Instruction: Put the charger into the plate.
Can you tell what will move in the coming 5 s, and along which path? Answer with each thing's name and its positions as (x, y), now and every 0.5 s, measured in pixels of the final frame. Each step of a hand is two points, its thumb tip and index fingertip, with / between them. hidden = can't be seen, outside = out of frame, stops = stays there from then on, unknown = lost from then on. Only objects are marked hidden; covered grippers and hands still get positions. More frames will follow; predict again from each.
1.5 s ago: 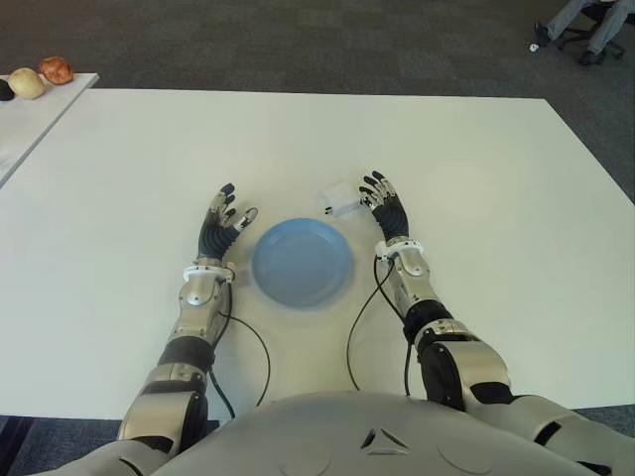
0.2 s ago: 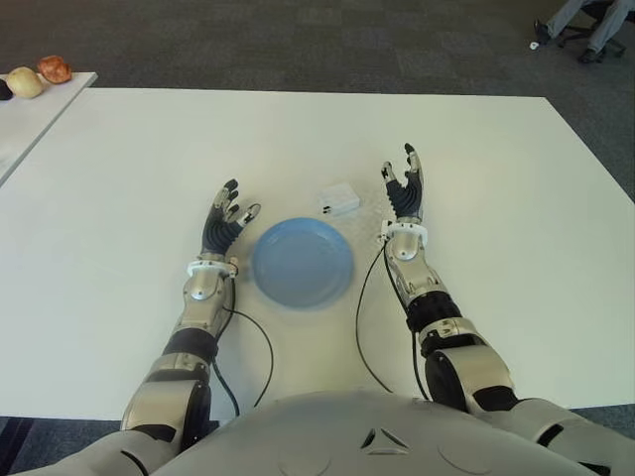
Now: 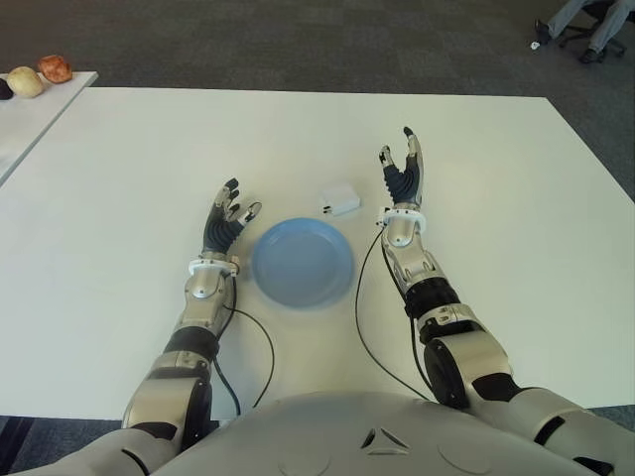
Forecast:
right robot hand: (384, 148)/(406, 128) (364, 144)/(383, 125) (343, 141)/(360, 123) (323, 149)/(339, 132) (320, 165)/(334, 148) (316, 176)/(329, 158) (317, 182)/(329, 165) (320, 193)/(332, 175) (320, 197)/(332, 179) (320, 199)/(333, 180) (319, 202)/(334, 180)

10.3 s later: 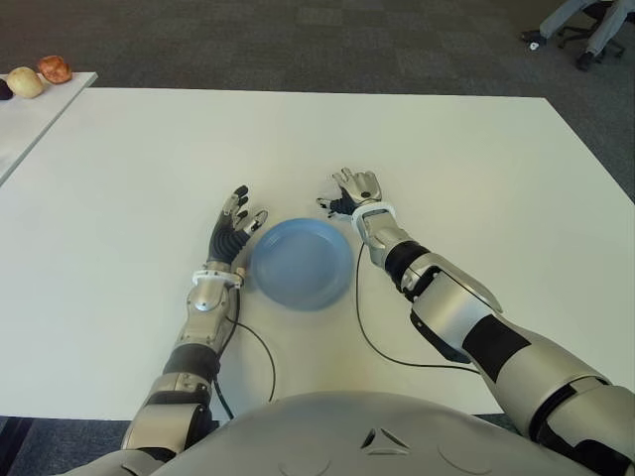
right robot hand: (317, 200)/(333, 176) (317, 201)/(333, 176) (317, 202)/(332, 177) (318, 204)/(332, 178) (319, 205)/(332, 178) (320, 206)/(333, 178) (321, 207)/(334, 180) (321, 208)/(339, 185) (322, 209)/(340, 188) (323, 209)/(341, 190) (324, 205)/(339, 185)

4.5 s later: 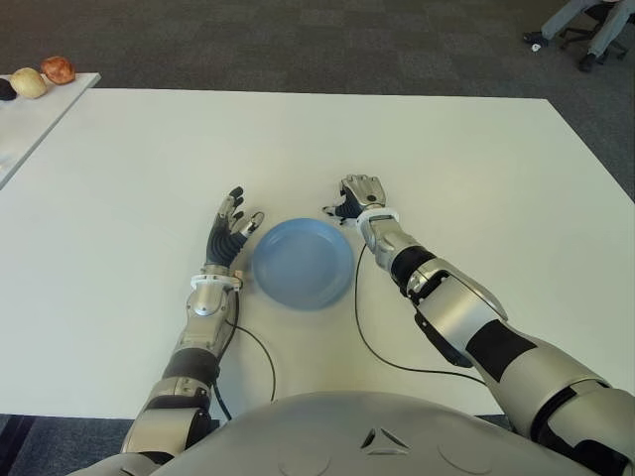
right robot hand: (323, 209)/(341, 190) (324, 205)/(339, 185) (324, 201)/(337, 180) (322, 195)/(334, 173) (318, 189)/(329, 164) (327, 193)/(329, 160) (340, 202)/(335, 167) (351, 221)/(345, 186) (362, 224)/(350, 190) (360, 226)/(346, 190) (358, 227)/(343, 190)

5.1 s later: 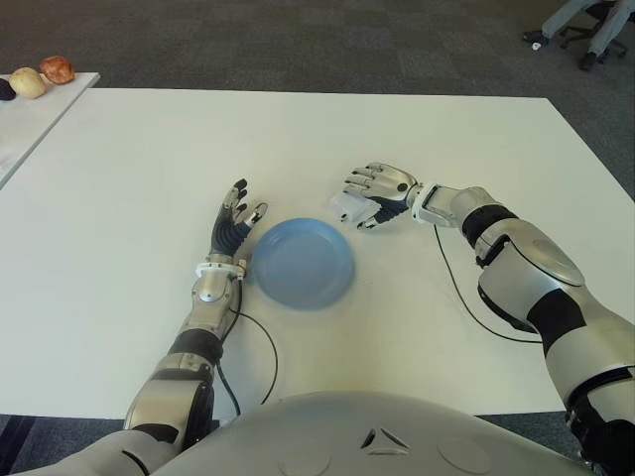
white charger: (353, 207) (355, 206) (357, 205) (358, 204) (369, 211) (381, 220) (388, 228) (388, 234) stops
right robot hand: (358, 227)/(343, 190) (360, 226)/(345, 189) (361, 225)/(347, 188) (362, 224)/(348, 187) (380, 231)/(366, 195) (398, 241)/(382, 205) (404, 250)/(389, 212) (403, 258)/(391, 218) (396, 257)/(390, 219) (385, 244)/(382, 207) (377, 234)/(375, 196)

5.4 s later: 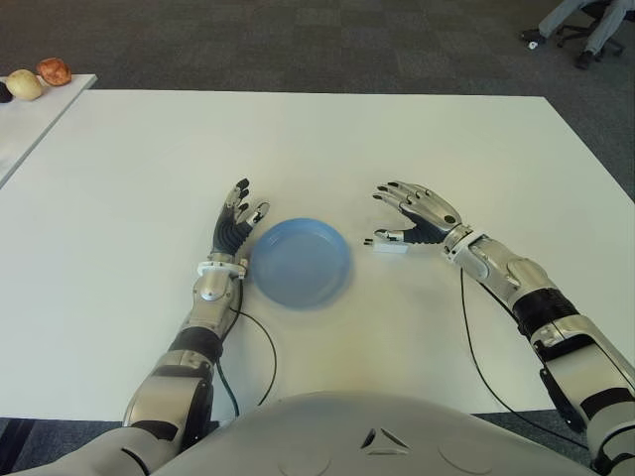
right robot hand: (375, 233)/(373, 195) (371, 231)/(368, 195) (372, 238)/(366, 204) (375, 247)/(367, 214) (379, 251)/(369, 219) (383, 252)/(372, 219) (387, 253)/(375, 220) (390, 254)/(379, 221) (391, 258)/(380, 222) (392, 262)/(380, 222) (392, 266)/(380, 220)

